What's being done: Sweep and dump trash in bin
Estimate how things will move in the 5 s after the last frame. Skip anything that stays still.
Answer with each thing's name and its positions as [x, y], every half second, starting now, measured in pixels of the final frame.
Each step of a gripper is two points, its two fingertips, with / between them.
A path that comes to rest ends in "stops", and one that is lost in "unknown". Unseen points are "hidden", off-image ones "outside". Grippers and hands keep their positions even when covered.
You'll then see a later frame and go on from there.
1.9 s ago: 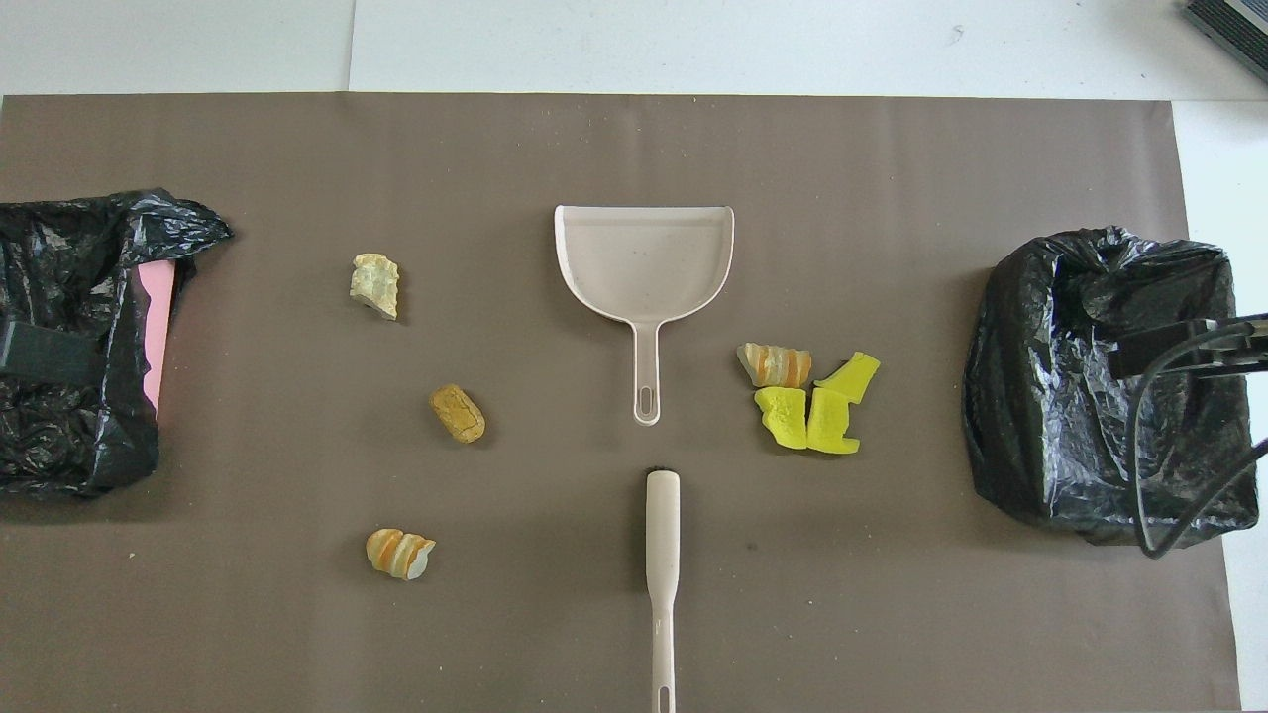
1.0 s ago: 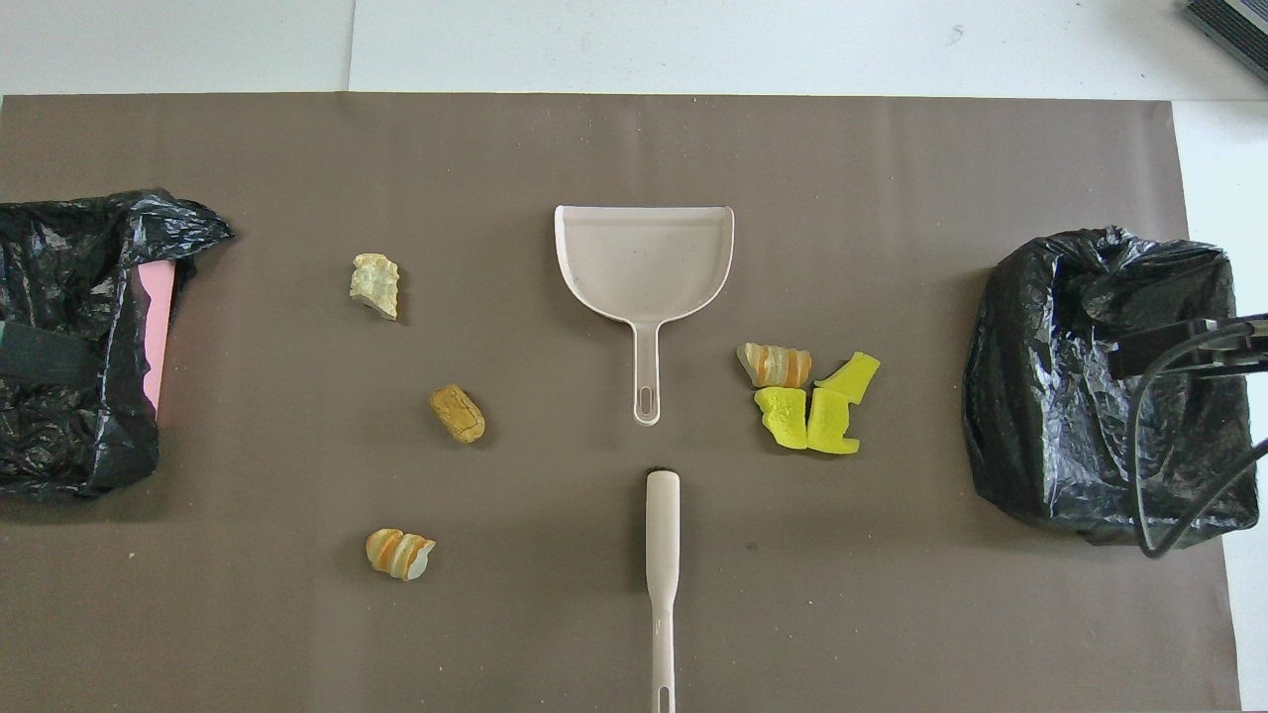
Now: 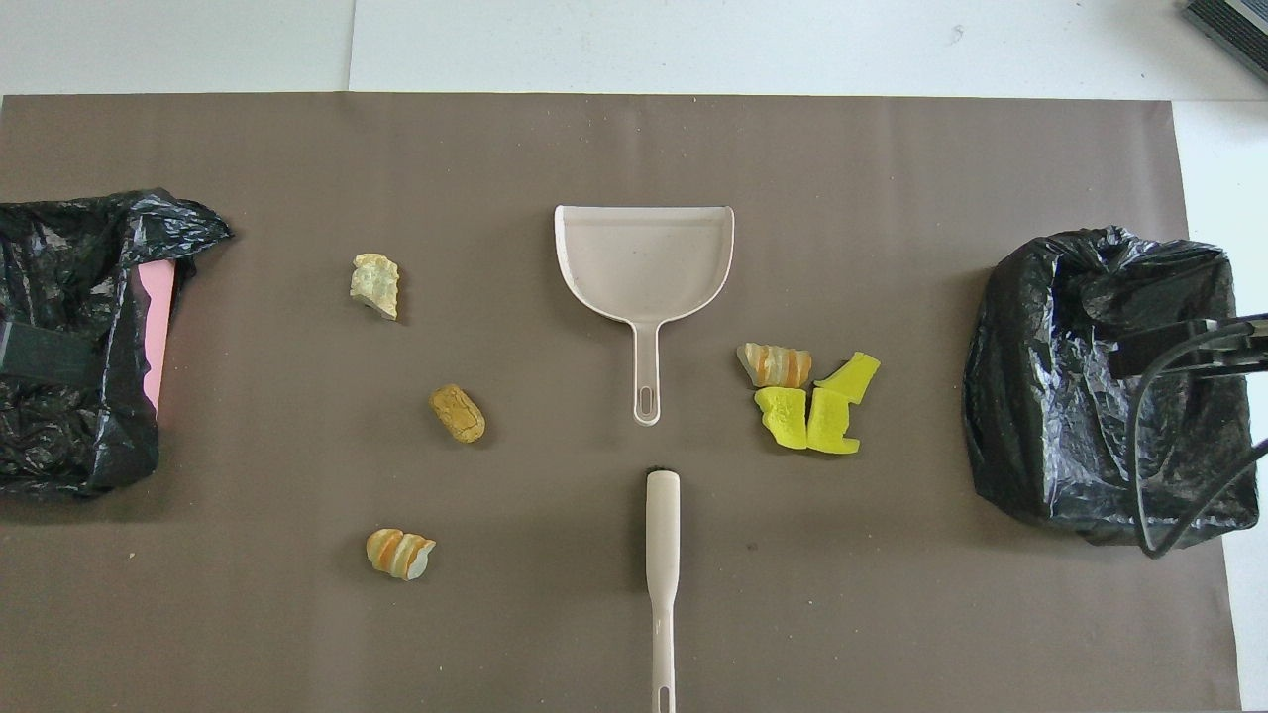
beige hand brush: [662, 584] [662, 584] [662, 584] [662, 584] [662, 584] [662, 584] [662, 584] [662, 584] [662, 584] [663, 586] [611, 570]
robot's left gripper: [90, 369]/outside [122, 371]/outside [247, 406]/[124, 394] [471, 510]/[364, 491] [626, 606]/[532, 593] [685, 658]/[603, 648] [695, 668]/[616, 658] [689, 666]/[612, 657] [689, 673]/[624, 664] [671, 676]/[649, 673] [632, 667]/[609, 666]
robot's right gripper: [1235, 358]/[1119, 363] [1233, 364]/[1117, 370] [1228, 373]/[1113, 383] [1228, 379]/[1113, 388] [1224, 383]/[1110, 393] [1224, 384]/[1109, 393] [1224, 385]/[1110, 394] [1221, 390]/[1108, 399] [1221, 390]/[1108, 400] [1221, 391]/[1108, 400] [1201, 386]/[1089, 397]

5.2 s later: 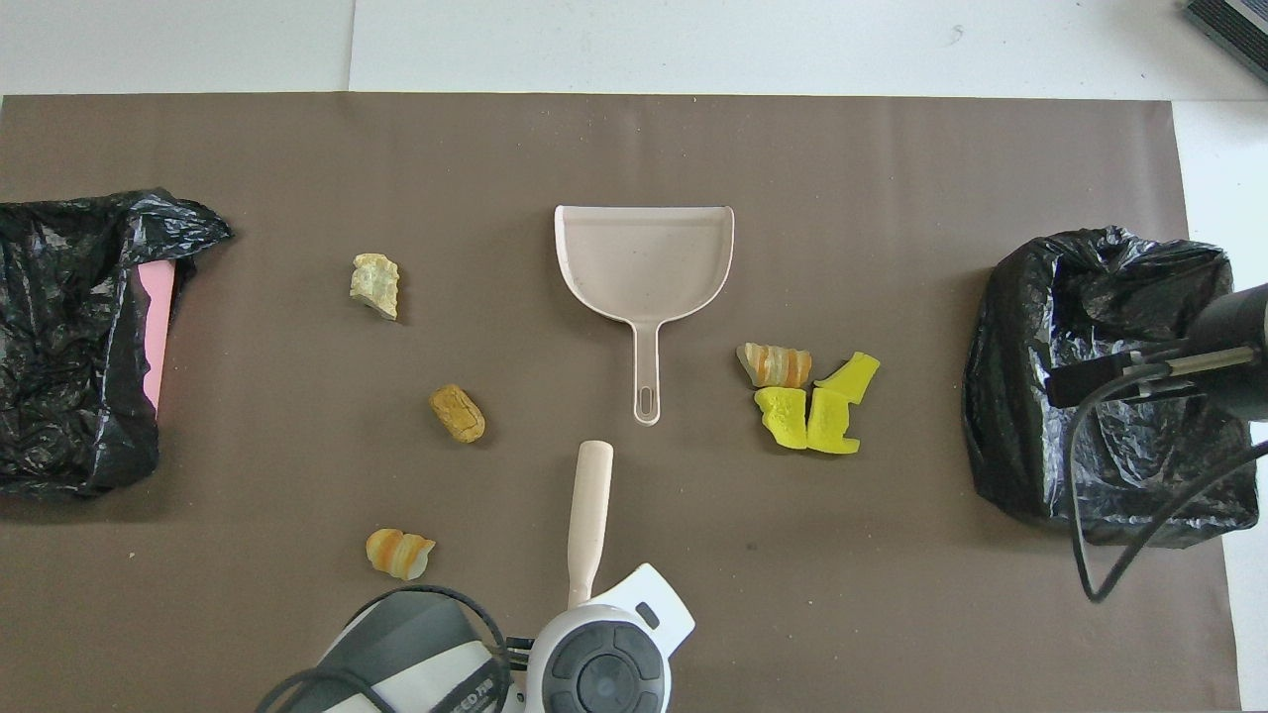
beige dustpan: [644, 281] [644, 281] [644, 281] [644, 281] [644, 281] [643, 279] [628, 280] [641, 345] [657, 401] [636, 431] [624, 434]
beige hand brush: [583, 560] [433, 452] [316, 345] [268, 275] [296, 281] [346, 340] [378, 373] [326, 444] [301, 524] [349, 584] [407, 586]
pale pastry piece: [374, 285] [374, 285] [374, 285] [374, 285] [377, 289] [417, 346] [438, 392] stops
robot's left gripper: [591, 656]/[568, 654] [426, 544]/[401, 539] [289, 424]/[267, 417] [234, 350]/[214, 341] [253, 350]/[236, 339] [290, 401]/[276, 386] [324, 437]/[308, 422] [291, 494]/[269, 485] [314, 609]/[288, 612] [404, 668]/[382, 682] [468, 637]/[451, 655]
robot's right gripper: [1166, 374]/[1055, 389] [942, 331]/[842, 342] [729, 328]/[650, 329] [688, 353]/[614, 357] [685, 366]/[626, 373] [667, 373]/[643, 376] [697, 362]/[674, 374] [776, 387]/[757, 409] [781, 426]/[773, 452] [747, 443]/[743, 468] [738, 440]/[734, 465]

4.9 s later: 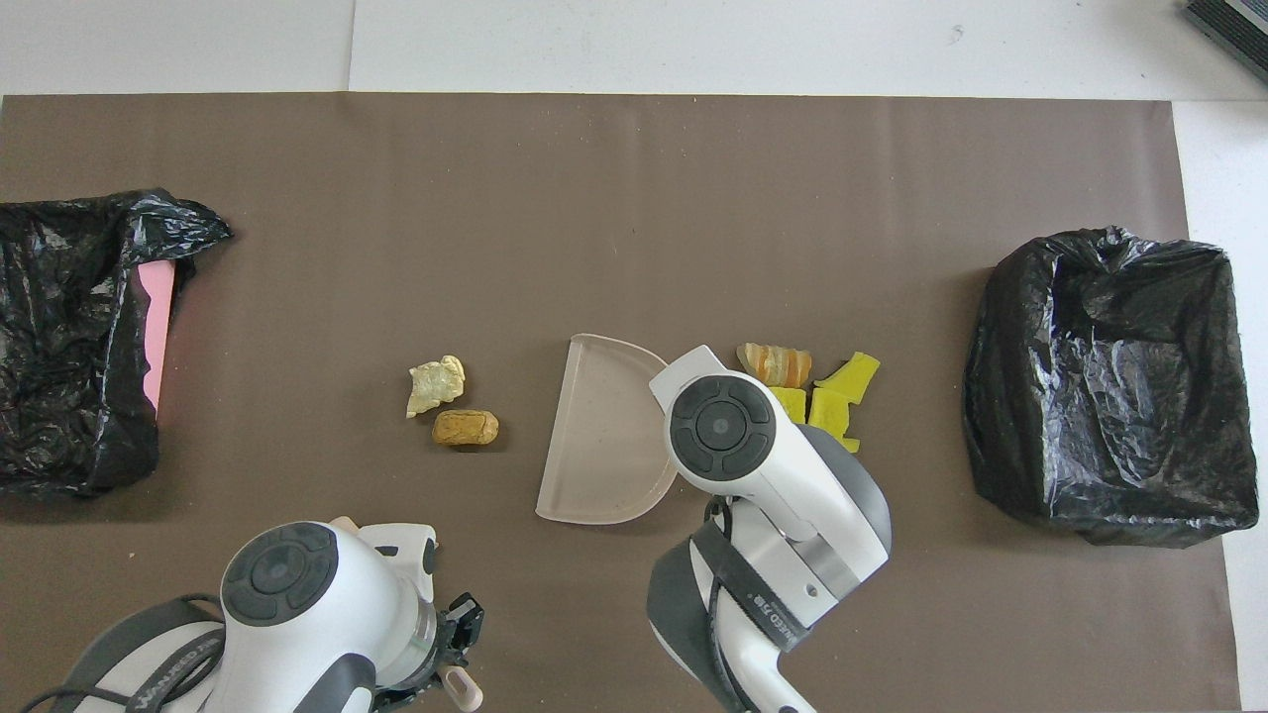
beige hand brush: [398, 608] [431, 532] [473, 506] [532, 494] [532, 435] [413, 364] [426, 385] [490, 431] [529, 463] [484, 463] [465, 460]
pale pastry piece: [436, 384] [437, 382] [445, 372] [460, 358] [460, 358] [460, 358] [486, 378] [546, 416] [592, 440] stops
golden brown nugget: [466, 428] [469, 423] [510, 406] [590, 387] [621, 390] [617, 392] [616, 392] [616, 392] [626, 392] stops
orange-striped bread roll: hidden [448, 486] [492, 457] [564, 450] [637, 458] stops
robot's left gripper: [458, 660]/[439, 678] [494, 571]/[478, 588] [501, 566]/[481, 575] [561, 590]/[539, 590] [549, 512]/[527, 511] [406, 444]/[384, 440] [338, 447]/[320, 439] [458, 504]/[441, 493] [504, 543]/[484, 535] [488, 539]/[465, 539] [484, 534]/[461, 538]

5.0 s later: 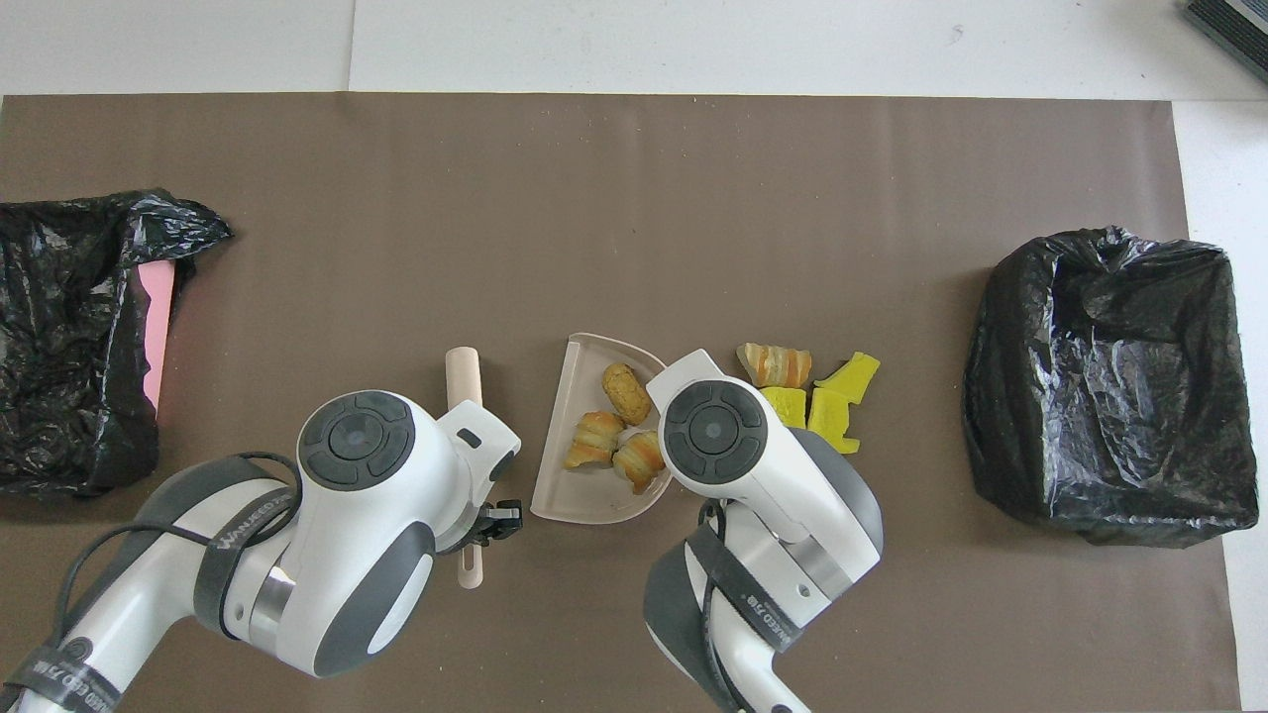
beige dustpan: [620, 434] [630, 415] [706, 355] [907, 322] [1125, 355] [1190, 379] [1219, 401] [1227, 415] [1243, 413] [1257, 415] [1132, 345]
beige hand brush: [466, 459] [462, 463] [481, 480] [555, 549] [592, 622] [591, 639] [593, 648] stops
pale pastry piece: [592, 440] [599, 419] [670, 358] [856, 324] [1064, 363] [1133, 387] [1130, 414] [1070, 428] stops
golden brown nugget: [626, 392] [633, 372] [712, 310] [912, 277] [1119, 311] [1186, 332] [1175, 358] [1099, 382] [1094, 380] [1094, 380] hidden
orange-striped bread roll: [640, 459] [650, 441] [723, 384] [912, 361] [1127, 397] [1202, 410] [1202, 425] [1145, 441] [1117, 448] stops
robot's left gripper: [484, 535]/[461, 537] [482, 537]/[459, 540] [503, 548]/[481, 552] [582, 635]/[560, 638] outside outside outside [586, 576]/[500, 577] [440, 430]/[341, 427] [250, 369]/[136, 366] [169, 338]/[51, 339]
robot's right gripper: [735, 443]/[731, 468] [740, 433]/[735, 458] [831, 371]/[823, 397] [1066, 357]/[1054, 386] outside outside outside outside outside outside outside

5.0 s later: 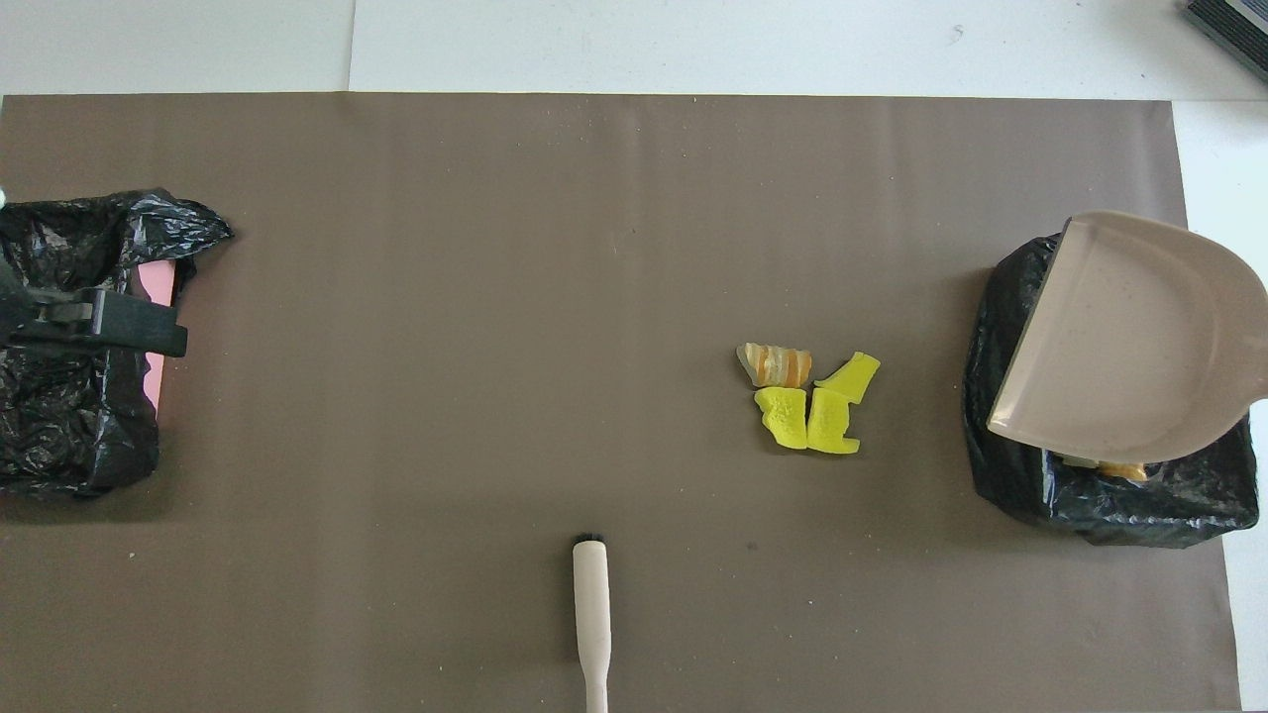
beige dustpan: [1149, 349] [920, 296] [731, 276] [645, 268] [591, 265] [589, 272] stops
robot's left gripper: [177, 339]/[58, 340] [129, 349]/[10, 348] [119, 353]/outside [110, 353]/outside [103, 353]/outside [102, 353]/outside [103, 353]/outside [127, 336]/[3, 332] [309, 295]/[202, 280] [501, 308]/[413, 292] [611, 347]/[534, 340]
robot's right gripper: outside [1045, 384]/[1022, 407] [783, 382]/[756, 391] [636, 360]/[610, 360] [599, 366]/[574, 365] [609, 371]/[554, 369] [646, 367]/[569, 363] [680, 443]/[592, 440] [653, 604]/[567, 607] [658, 683]/[575, 691] outside

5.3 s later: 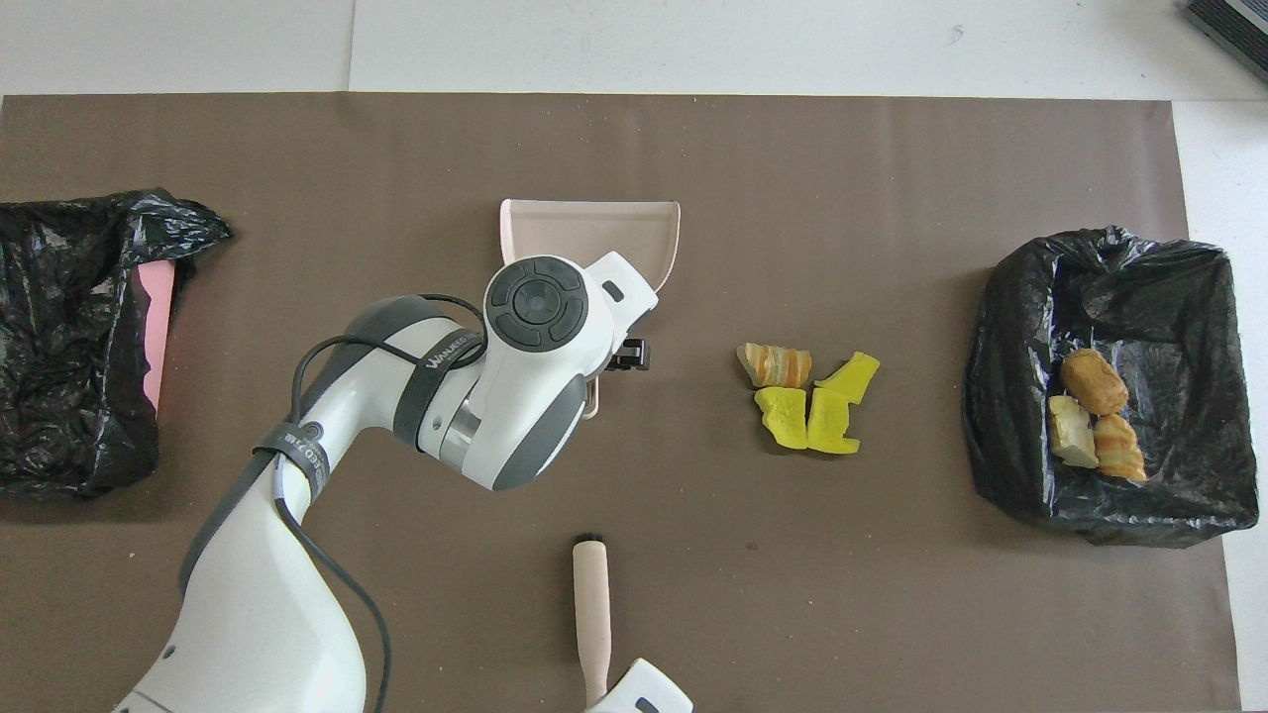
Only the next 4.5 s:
beige dustpan: [588, 275] [585, 274] [580, 272] [591, 313] [625, 366] [643, 399] [639, 411] stops
beige hand brush: [594, 650] [600, 645] [609, 636] [707, 567] [833, 469] [902, 389] [895, 388] [820, 418] [727, 432] [718, 414]
tapered striped croissant piece: [775, 364] [775, 364] [775, 364] [775, 364] [775, 364] [775, 364] [775, 364] [747, 367] [673, 369] [629, 370]
yellow scrap: [783, 416] [783, 416] [783, 416] [783, 416] [783, 416] [783, 416] [780, 418] [747, 434] [679, 459] [638, 470]
yellow scrap: [830, 422] [830, 422] [830, 422] [830, 422] [830, 422] [830, 422] [826, 425] [780, 444] [705, 459] [667, 461]
yellow scrap: [850, 376] [850, 376] [850, 376] [850, 376] [850, 376] [850, 376] [845, 379] [788, 401] [695, 418] [644, 424]
robot's left gripper: [622, 360]/[550, 356] [600, 358]/[572, 356] [564, 354]/[540, 346] [512, 377]/[499, 356] [534, 406]/[526, 382] [546, 432]/[542, 408] [541, 449]/[536, 425] stops
robot's right gripper: outside outside outside [718, 668]/[694, 668] [851, 534]/[828, 534] [930, 447]/[907, 450] [926, 441]/[904, 445] [845, 477]/[825, 480] [738, 499]/[718, 501] [715, 481]/[694, 482]

